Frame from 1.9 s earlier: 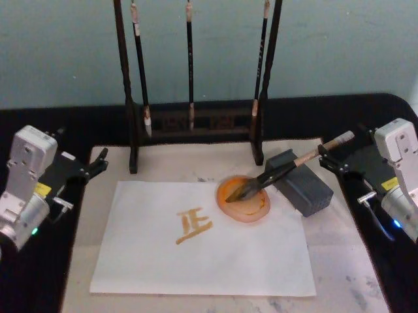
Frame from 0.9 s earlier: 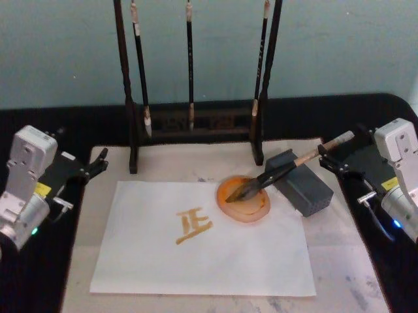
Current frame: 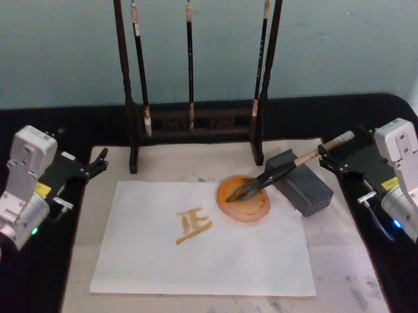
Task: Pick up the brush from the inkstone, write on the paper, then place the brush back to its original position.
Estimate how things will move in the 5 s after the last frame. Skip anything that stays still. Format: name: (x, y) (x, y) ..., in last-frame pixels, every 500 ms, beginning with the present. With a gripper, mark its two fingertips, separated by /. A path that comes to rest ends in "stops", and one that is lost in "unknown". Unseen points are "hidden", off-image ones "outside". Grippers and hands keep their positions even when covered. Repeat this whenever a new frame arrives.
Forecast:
robot's right gripper: (320, 145)/(358, 124) (320, 145)/(358, 124) (320, 144)/(358, 123) (324, 141)/(362, 129) (329, 142)/(358, 151) (325, 145)/(345, 163) (315, 141)/(333, 161) (311, 137)/(329, 157) (306, 136)/(324, 156) (306, 135)/(323, 155) (307, 138)/(321, 153)

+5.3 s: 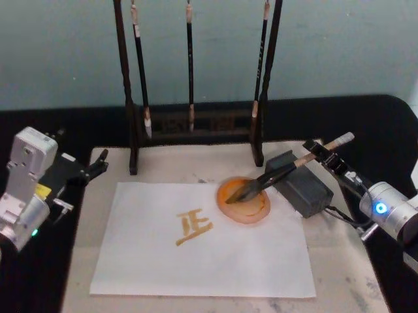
large calligraphy brush: (287, 168) (287, 168) (287, 168) (288, 160) (287, 149) (284, 134) (267, 144) (247, 161) (231, 157) (215, 146) (199, 141)
robot's right gripper: (310, 140)/(319, 150) (313, 144)/(317, 148) (314, 144)/(317, 148) (314, 141)/(317, 145) (314, 123)/(318, 125) (305, 103)/(310, 103) (273, 112)/(279, 109) (249, 137)/(255, 132) (233, 132)/(239, 126) (214, 123)/(220, 118) (197, 117)/(202, 111)

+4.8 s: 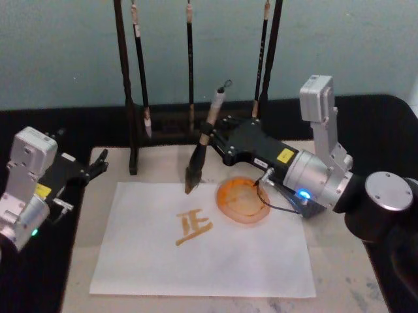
large calligraphy brush: (203, 142) (190, 140) (185, 143) (182, 146) (188, 147) (195, 141) (203, 130) (239, 113) (283, 119) (305, 136) (305, 146)
robot's right gripper: (203, 120)/(208, 114) (189, 117)/(194, 112) (184, 122)/(189, 116) (181, 126)/(186, 120) (186, 128)/(191, 122) (195, 127)/(200, 122) (202, 112)/(208, 107) (245, 89)/(252, 84) (293, 95)/(299, 92) (330, 109)/(334, 110) (330, 119)/(333, 121)

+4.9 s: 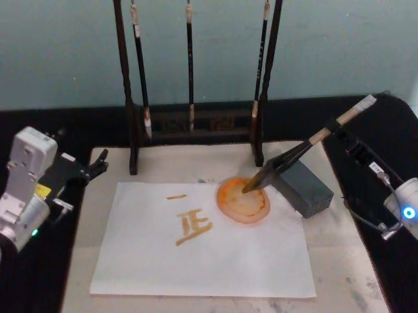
large calligraphy brush: (306, 145) (298, 153) (296, 156) (294, 159) (293, 160) (292, 161) (291, 164) stops
robot's right gripper: (332, 117)/(335, 119) (324, 126)/(326, 129) (322, 131)/(324, 134) (321, 134)/(323, 137) (319, 137)/(321, 140) (318, 138)/(320, 141) (316, 134)/(321, 142) (313, 130)/(324, 146) (313, 130)/(324, 147) (324, 139)/(336, 157) (319, 153)/(346, 159)

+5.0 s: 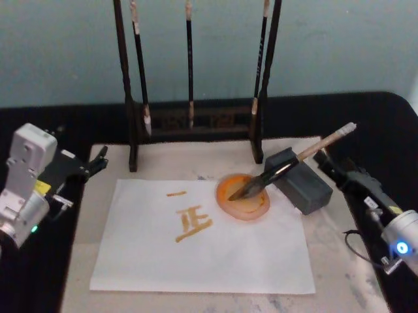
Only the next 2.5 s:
robot's right gripper: (319, 153)/(346, 159) (295, 160)/(335, 143) (290, 161)/(329, 141) stops

